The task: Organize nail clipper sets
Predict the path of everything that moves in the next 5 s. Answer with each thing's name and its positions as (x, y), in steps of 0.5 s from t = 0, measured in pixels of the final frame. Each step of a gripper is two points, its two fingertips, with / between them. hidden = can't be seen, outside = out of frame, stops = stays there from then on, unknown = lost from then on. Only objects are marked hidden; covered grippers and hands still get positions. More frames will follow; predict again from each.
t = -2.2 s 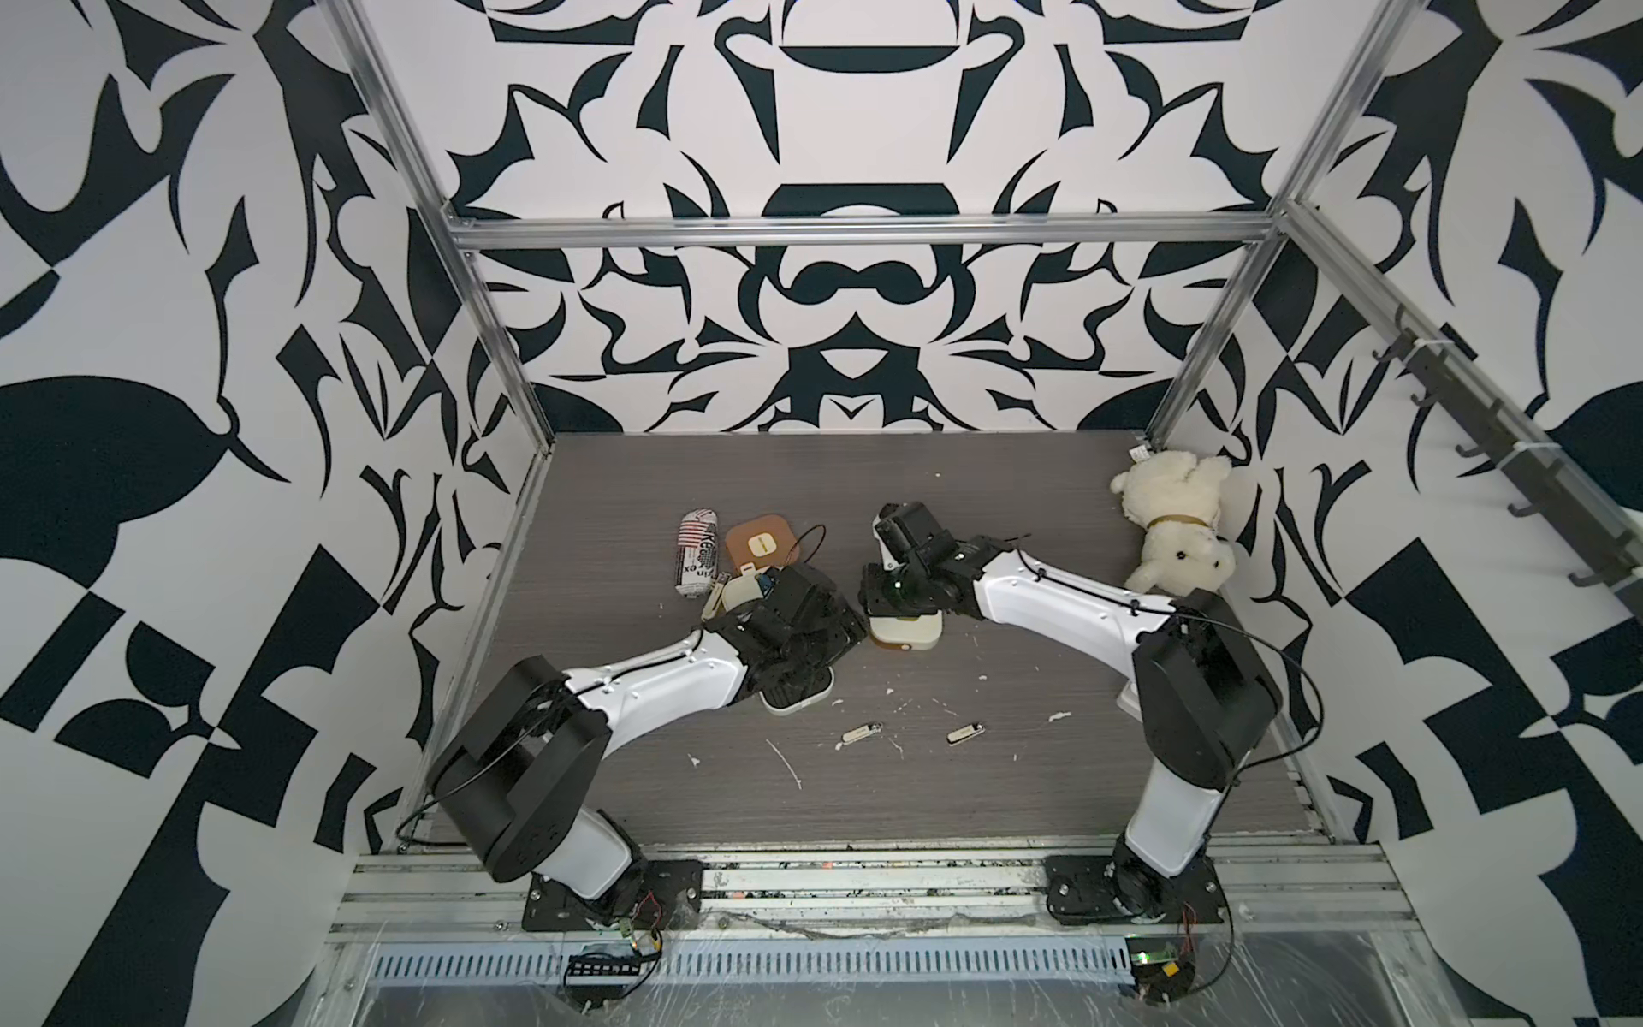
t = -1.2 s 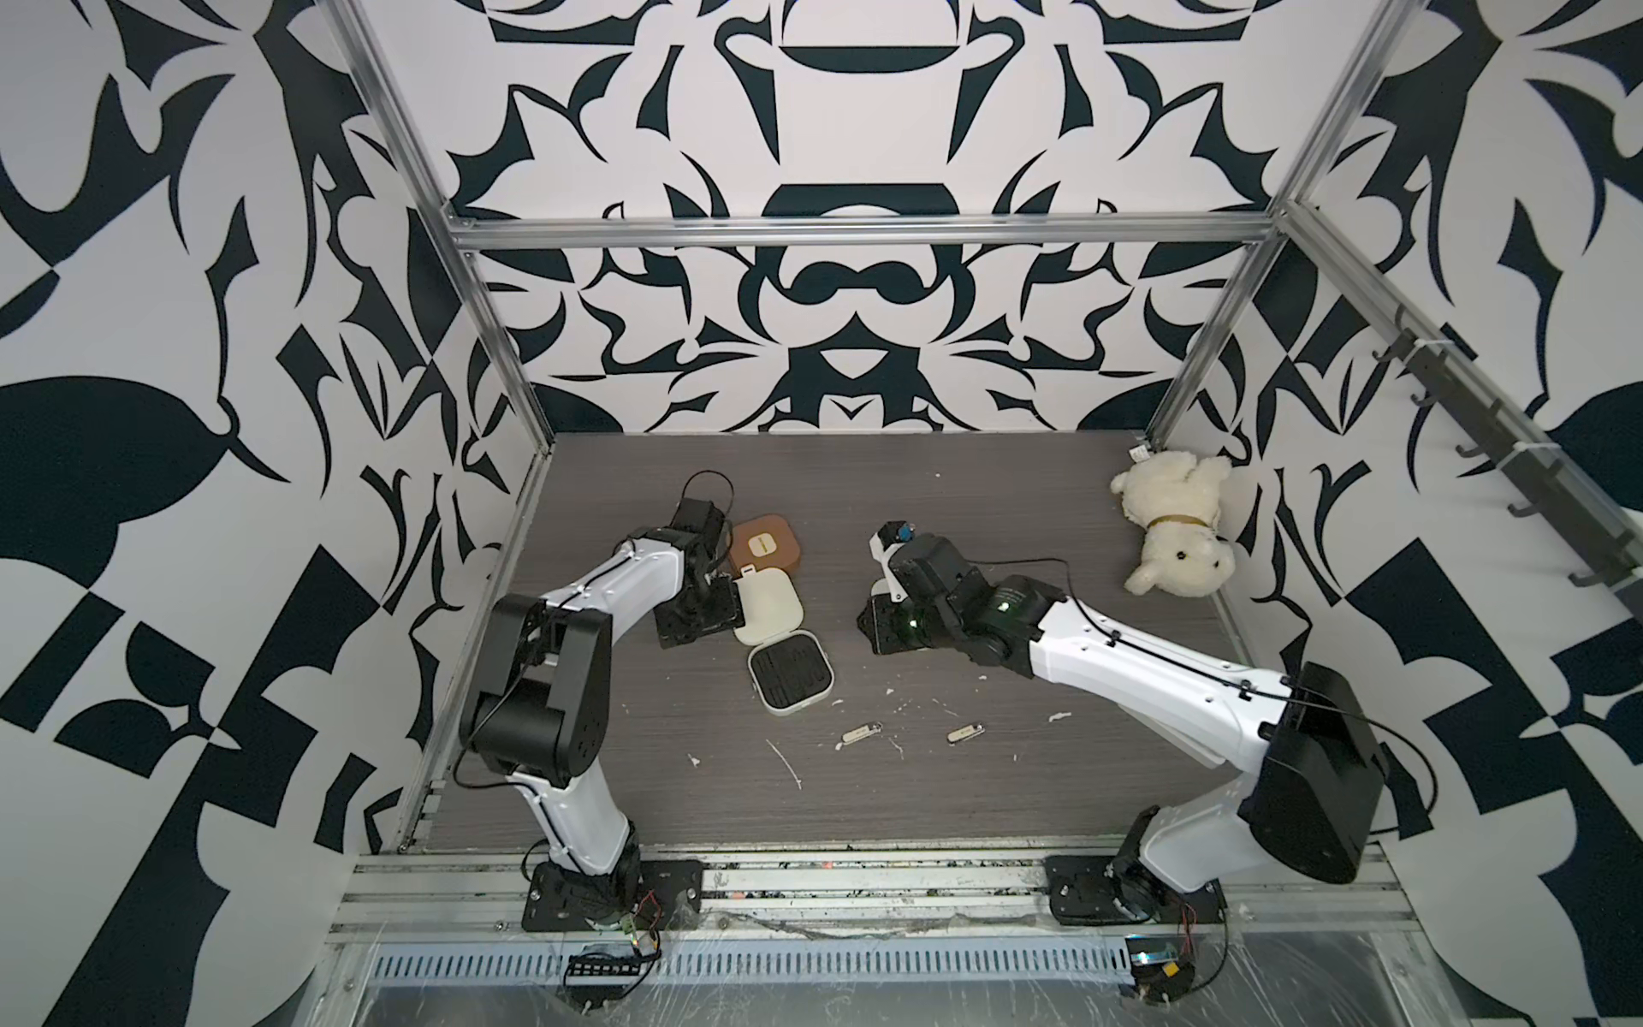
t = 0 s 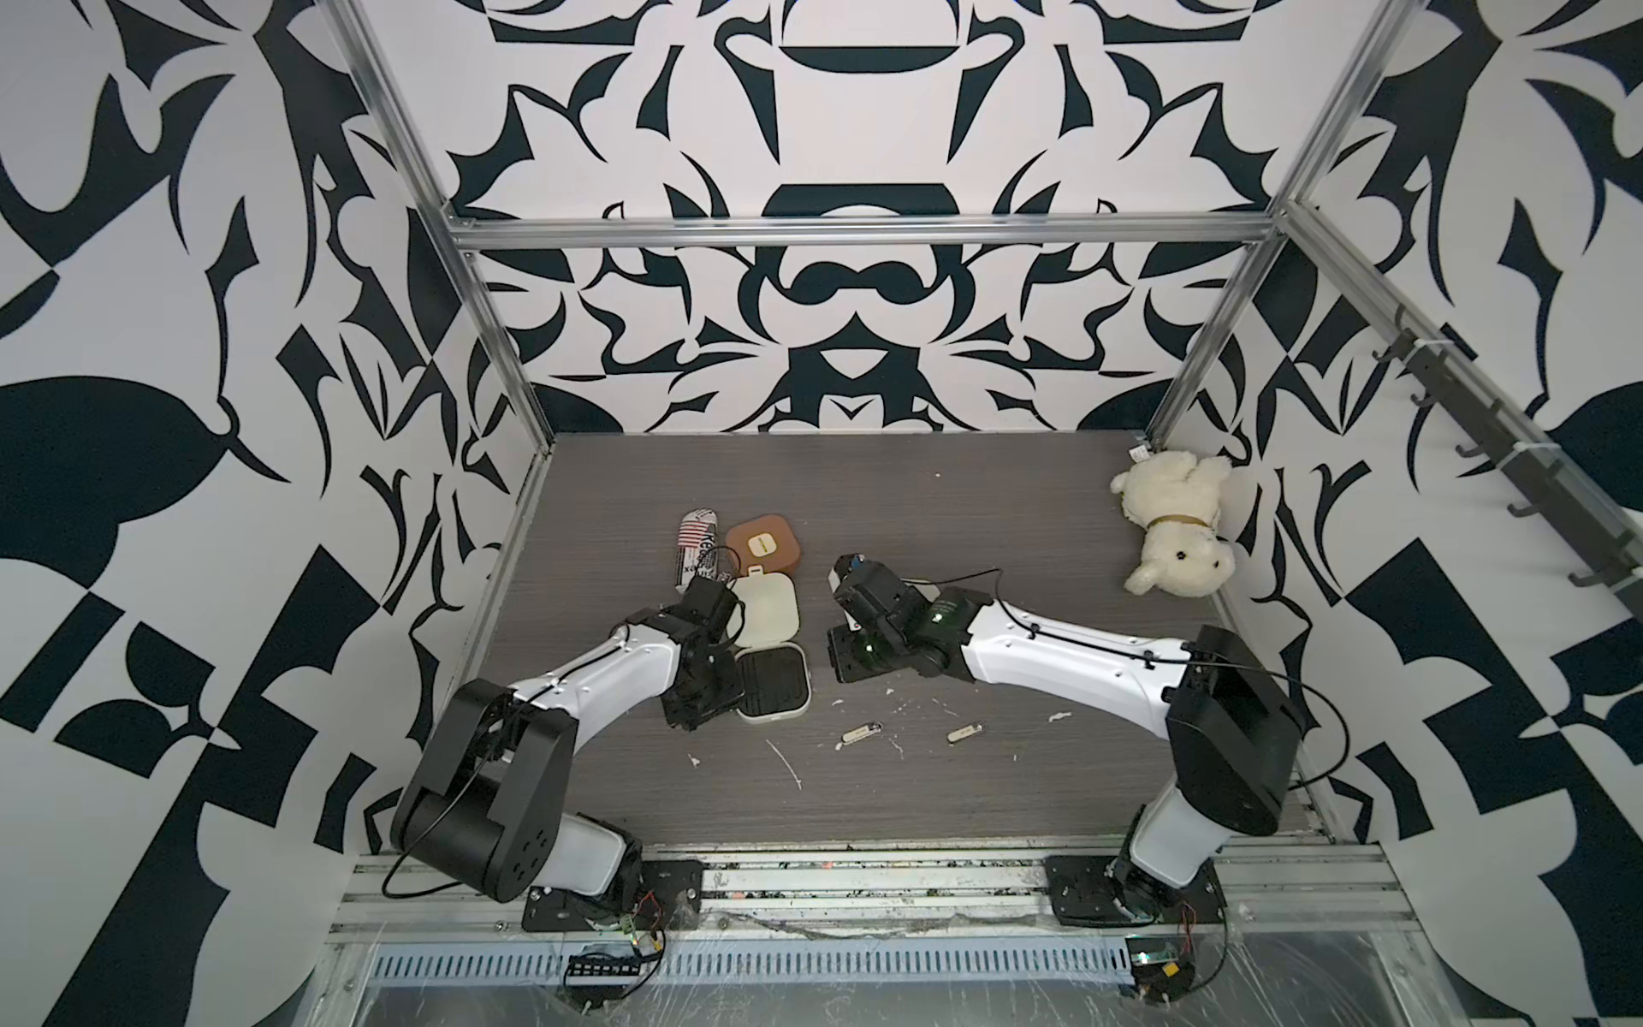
large cream nail clipper: hidden hidden hidden (709, 606) (714, 612) (723, 633) (737, 711) hidden (734, 714) stops
robot's left gripper: (710, 714)/(734, 704) (711, 699)/(741, 685) (672, 671)/(715, 652) (684, 621)/(725, 611) (706, 607)/(730, 602) (711, 638)/(724, 635) (728, 721)/(745, 714) (722, 744)/(761, 723) (631, 626)/(672, 585) (604, 597)/(629, 552) (614, 603)/(636, 558)
robot's right gripper: (827, 655)/(838, 652) (839, 647)/(850, 645) (843, 641)/(854, 639) (848, 639)/(859, 637) (849, 639)/(860, 638) (849, 640)/(859, 639) (840, 652)/(849, 650) (841, 655)/(851, 654) (780, 673)/(793, 668) (711, 689)/(729, 681) (710, 693)/(730, 684)

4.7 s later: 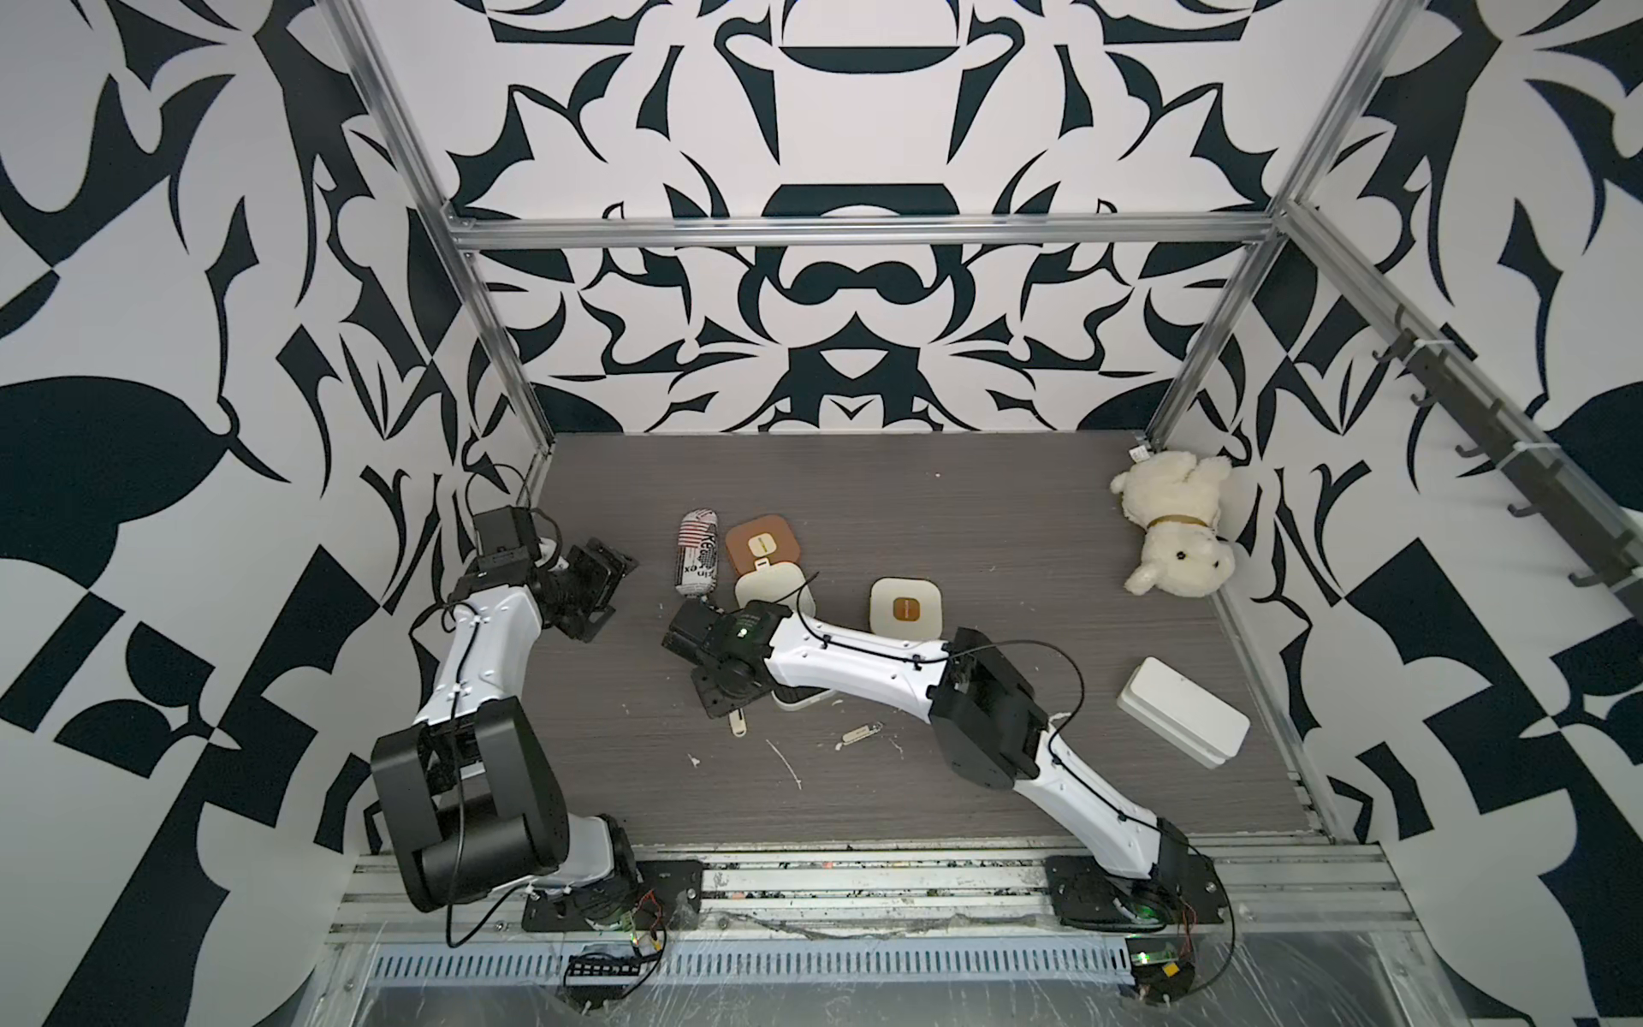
cream hinged manicure case with black lining: (791, 634) (791, 634) (791, 634) (790, 637) (788, 639) (788, 639) (789, 644) (784, 669) (765, 699) stops
large cream nail clipper: (734, 714) (739, 711) (744, 714) (768, 692) (791, 669) (797, 663) (802, 670) (799, 700) (780, 735) (775, 746) (777, 749)
robot's left gripper: (611, 606)/(635, 561) (618, 610)/(639, 565) (631, 635)/(654, 592) (681, 683)/(708, 644) (685, 710)/(712, 669) (686, 710)/(713, 669) (686, 710)/(713, 669) (684, 705)/(712, 664) (689, 671)/(714, 636) (722, 664)/(745, 634) (726, 676)/(746, 651)
robot's right gripper: (708, 695)/(729, 685) (712, 694)/(726, 687) (718, 695)/(730, 690) (769, 639)/(781, 635) (773, 642)/(785, 637) (777, 641)/(788, 637) (781, 647)/(792, 643) (777, 679)/(788, 674) (749, 722)/(759, 715) stops

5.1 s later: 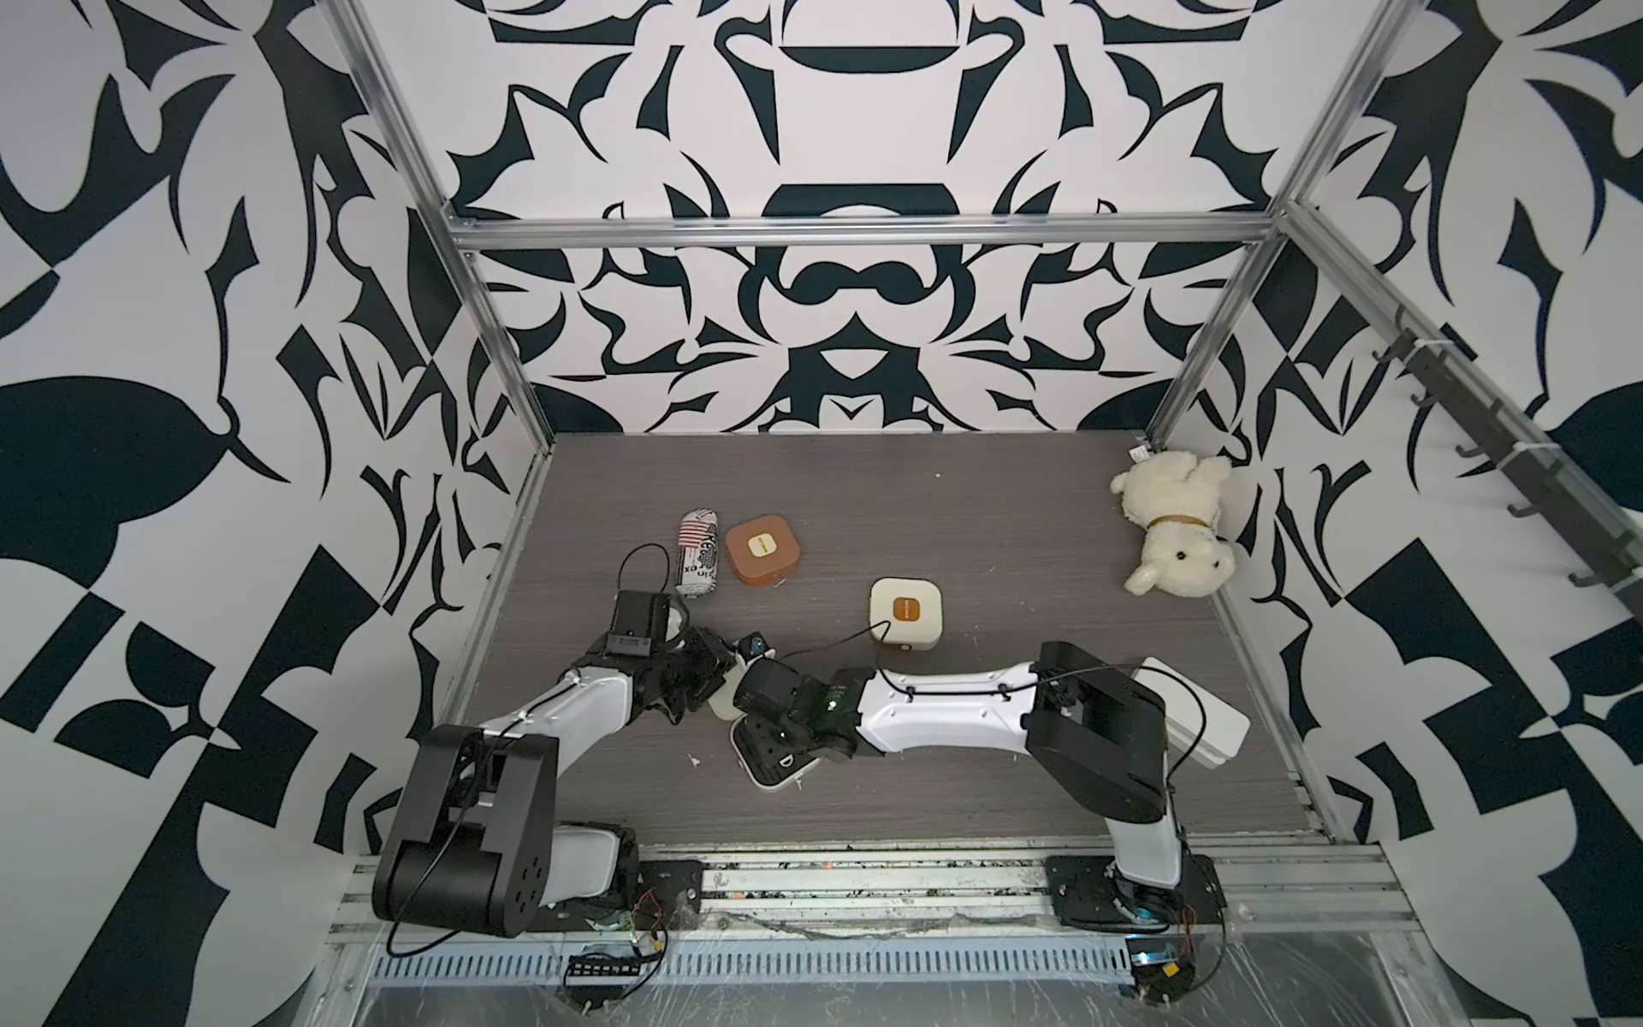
robot's right gripper: (754, 722)/(766, 716) (765, 723)/(776, 717) (768, 736)/(778, 728) (768, 737)/(779, 729) (770, 739)/(780, 731) (769, 741)/(780, 733) (767, 740)/(779, 732) (765, 739)/(786, 724) (785, 717)/(810, 701) (907, 720)/(932, 717) (873, 736)/(890, 735)

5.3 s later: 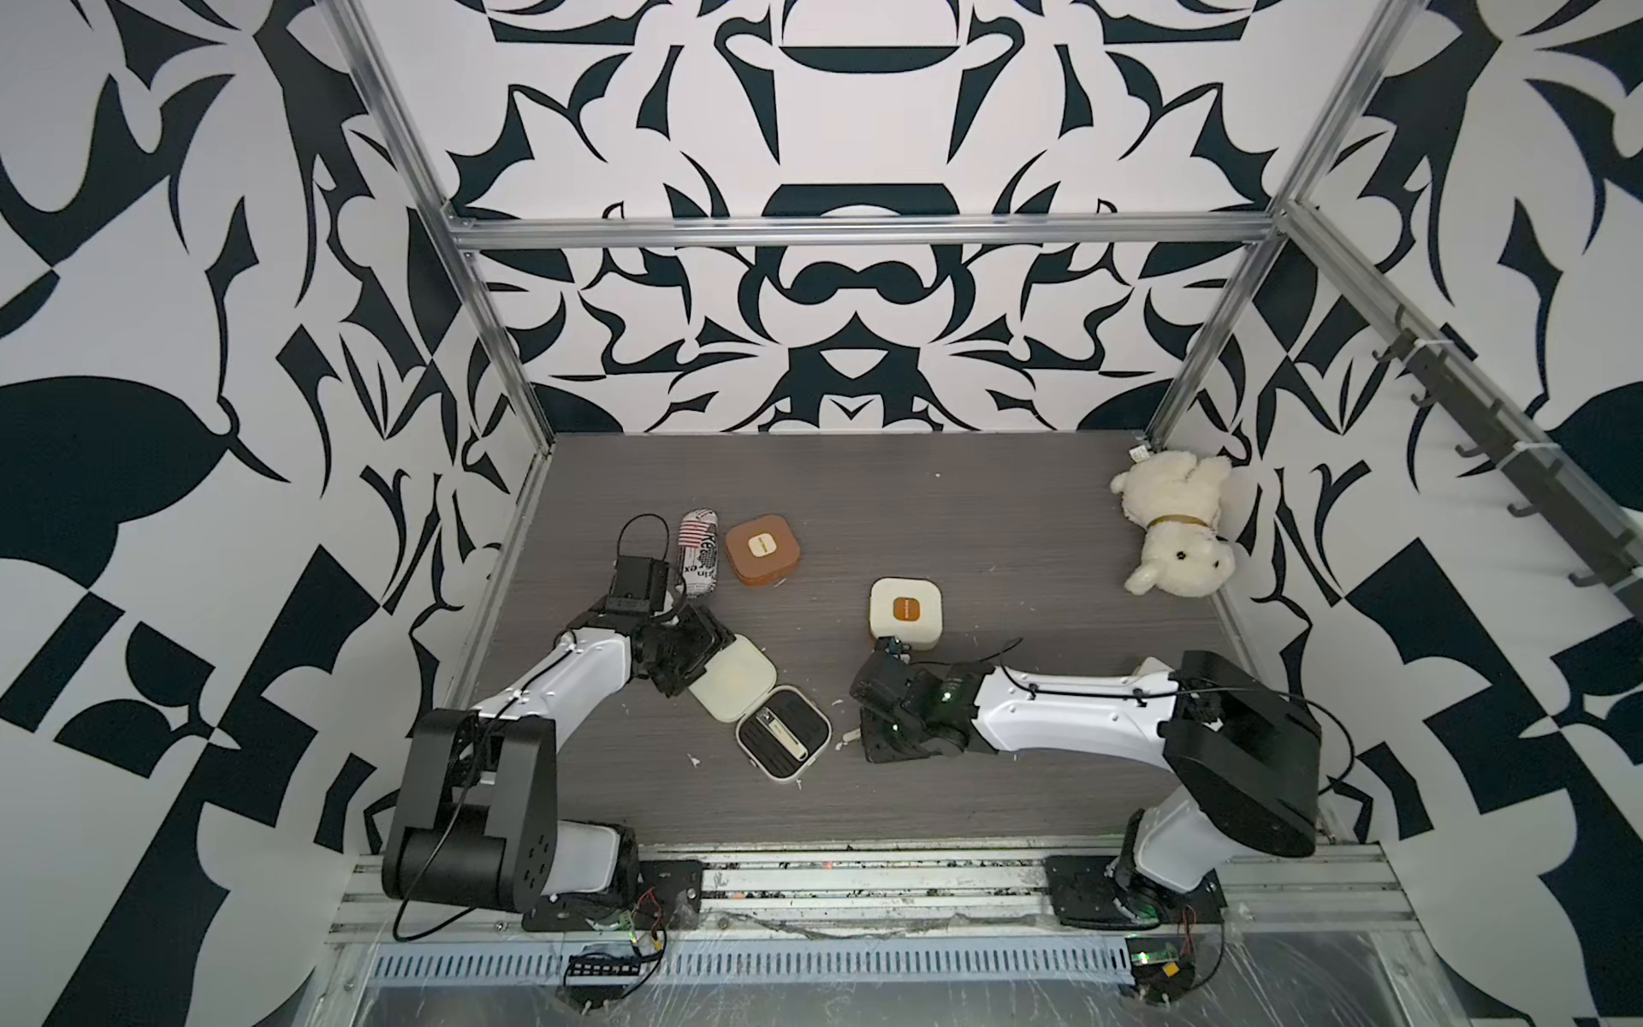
small cream nail clipper: (857, 734) (849, 730) (842, 722) (844, 716) (852, 712) (797, 716) (786, 725) stops
robot's right gripper: (865, 738)/(883, 737) (846, 727)/(866, 726) (829, 708)/(849, 704) (830, 699)/(841, 697) (839, 695)/(846, 693) (787, 683)/(794, 680) (763, 696)/(769, 693) (768, 704)/(774, 700) (769, 709)/(775, 706) stops

